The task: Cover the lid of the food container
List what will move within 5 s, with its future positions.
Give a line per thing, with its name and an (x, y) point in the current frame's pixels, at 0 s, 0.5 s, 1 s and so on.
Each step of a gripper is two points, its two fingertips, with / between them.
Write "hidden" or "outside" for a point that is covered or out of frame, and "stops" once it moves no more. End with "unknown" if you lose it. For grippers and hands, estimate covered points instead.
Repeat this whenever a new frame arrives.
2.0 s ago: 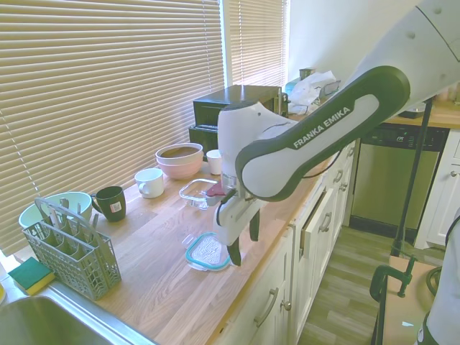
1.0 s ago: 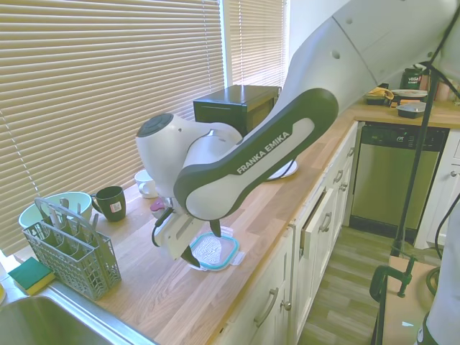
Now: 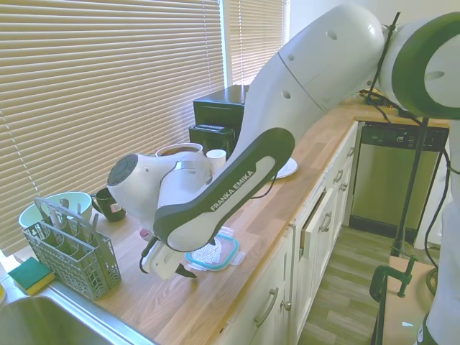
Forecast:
clear lid with teal rim: (212, 251) (212, 251) (213, 250) (217, 246) (220, 244) (219, 241) (212, 239) (204, 239) (195, 236) (184, 226) (173, 215)
robot gripper: (195, 277)/(214, 244) (198, 273)/(215, 242) (200, 270)/(216, 240) (205, 265)/(216, 245) (209, 261)/(213, 253) (204, 252)/(207, 248) (200, 240)/(203, 236) (196, 227)/(200, 224) (190, 216)/(195, 212) (179, 205)/(183, 202) (168, 195)/(172, 191)

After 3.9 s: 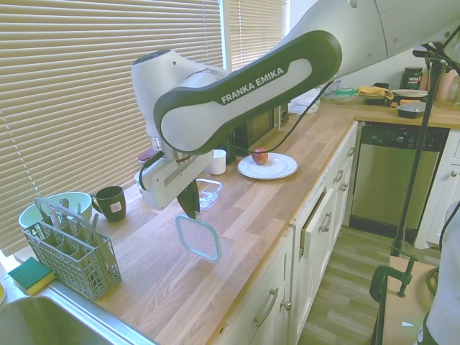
clear lid with teal rim: (198, 239) (187, 228) (176, 218) (168, 209) (167, 205) (172, 204) (180, 197) (187, 190) (193, 182) (199, 181) (198, 180)
robot gripper: (193, 218)/(198, 215) (182, 208)/(186, 204) (171, 197)/(175, 194) (162, 188)/(166, 185) (161, 184)/(165, 180) (166, 183)/(170, 179) (175, 178)/(179, 174) (183, 171)/(187, 168) (190, 164)/(195, 161) (198, 162)/(203, 159) (199, 161)/(203, 158)

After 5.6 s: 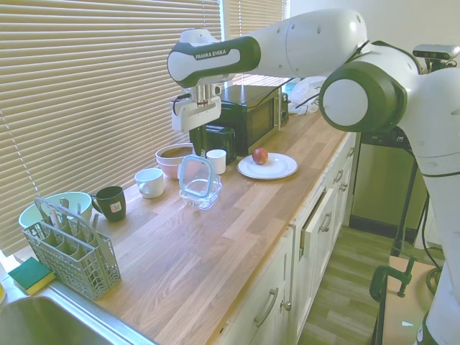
clear lid with teal rim: (196, 177) (201, 178) (201, 179) (199, 179) (196, 178) (193, 177) (200, 177) (206, 178) (206, 181) stops
robot gripper: (199, 157)/(203, 155) (205, 158)/(209, 156) (205, 159)/(209, 156) (202, 158)/(207, 156) (198, 158)/(202, 155) (196, 157)/(201, 155) (206, 158)/(210, 156) (215, 161)/(219, 158) (216, 168)/(220, 166) (217, 173)/(221, 171) (216, 174)/(222, 171)

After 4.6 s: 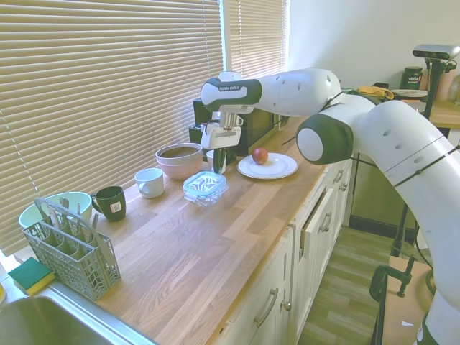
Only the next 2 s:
robot gripper: (217, 174)/(221, 172) (216, 174)/(222, 171) (214, 174)/(224, 170) (212, 172)/(224, 167) (206, 163)/(220, 157)

